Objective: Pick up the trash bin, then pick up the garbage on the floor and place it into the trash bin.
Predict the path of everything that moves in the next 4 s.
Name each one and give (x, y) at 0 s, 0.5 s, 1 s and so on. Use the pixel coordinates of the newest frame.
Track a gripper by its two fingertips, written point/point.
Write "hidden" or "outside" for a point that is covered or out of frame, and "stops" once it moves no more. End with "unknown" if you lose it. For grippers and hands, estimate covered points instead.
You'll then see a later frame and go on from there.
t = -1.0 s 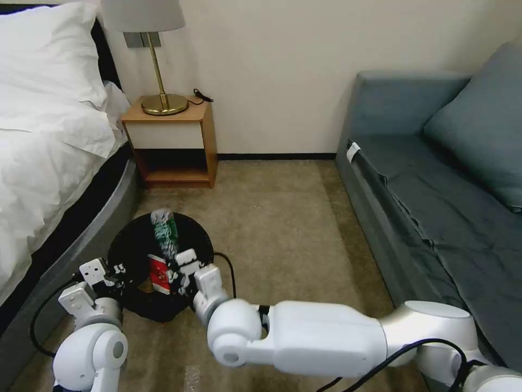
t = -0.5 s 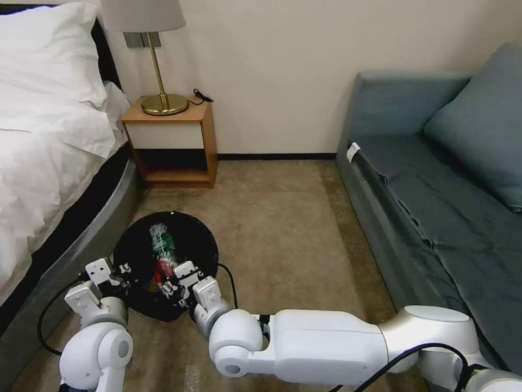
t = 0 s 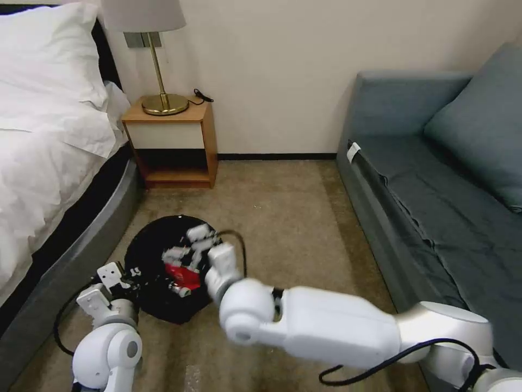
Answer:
black-lined trash bin: (174, 269) (189, 288) stops
red and white carton: (184, 276) (198, 295) stops
robot's left gripper: (134, 265)/(135, 264) (152, 289)/(153, 288) (150, 298)/(151, 297) (133, 281)/(150, 271) (127, 244)/(162, 237) (138, 235)/(176, 234) (144, 240)/(182, 239) (148, 249)/(185, 249) (149, 249)/(186, 249)
robot's right gripper: (202, 229)/(165, 243) (239, 208)/(202, 218) (256, 214)/(222, 223) (271, 211)/(237, 217) (311, 181)/(274, 184) (407, 186)/(357, 188) (414, 229)/(363, 221) (388, 238)/(342, 230) (386, 239)/(340, 231)

